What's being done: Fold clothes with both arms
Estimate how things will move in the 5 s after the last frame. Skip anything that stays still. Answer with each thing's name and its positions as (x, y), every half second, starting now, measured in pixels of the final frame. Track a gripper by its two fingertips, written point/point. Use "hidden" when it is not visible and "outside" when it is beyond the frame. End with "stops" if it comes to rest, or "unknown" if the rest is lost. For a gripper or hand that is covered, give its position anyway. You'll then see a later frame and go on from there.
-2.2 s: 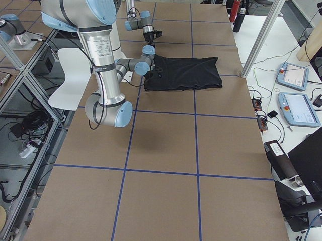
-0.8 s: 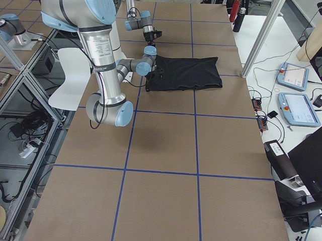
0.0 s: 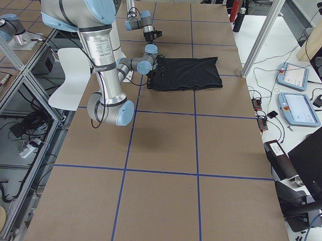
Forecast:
black garment: (185, 74) (185, 74) (184, 74) (182, 74) (177, 74) (173, 75) (172, 75) (177, 75) (182, 74) (185, 74) (187, 75)
robot's left gripper: (154, 57)/(154, 57) (154, 57)/(154, 57) (154, 56)/(154, 56) (151, 54)/(151, 54) (141, 51)/(141, 51) (139, 50)/(139, 50) (151, 47)/(151, 47) (176, 44)/(176, 44) (190, 48)/(190, 48) (193, 50)/(193, 50) (195, 49)/(195, 49)
robot's right gripper: (150, 84)/(149, 88) (151, 85)/(151, 86) (151, 82)/(151, 83) (143, 82)/(143, 82) (133, 82)/(133, 82) (133, 78)/(133, 78) (149, 72)/(148, 72) (171, 68)/(171, 69) (190, 71)/(189, 71) (196, 77)/(196, 77) (198, 79)/(198, 79)

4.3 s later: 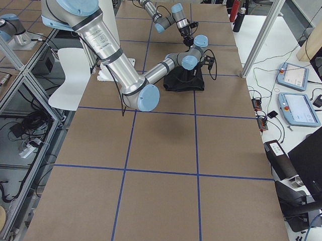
robot's left gripper: (192, 50)/(192, 50) (194, 50)/(194, 50) (194, 49)/(197, 48) (194, 46)/(200, 45) (196, 37)/(201, 37) (197, 23)/(199, 25) (194, 16)/(195, 20) (192, 10)/(192, 15) outside/(190, 2) outside outside
robot's right gripper: (195, 75)/(195, 76) (198, 79)/(198, 79) (200, 76)/(198, 81) (202, 69)/(199, 79) (208, 72)/(206, 82) (211, 90)/(212, 101) (208, 106)/(209, 118) (200, 121)/(201, 134) (193, 124)/(193, 138) (181, 136)/(181, 151) (168, 148)/(168, 165)

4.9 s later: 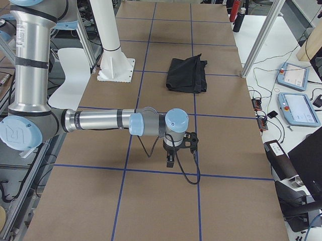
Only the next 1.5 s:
robot's right gripper: (170, 146)/(169, 163) (165, 153)/(165, 170) stops

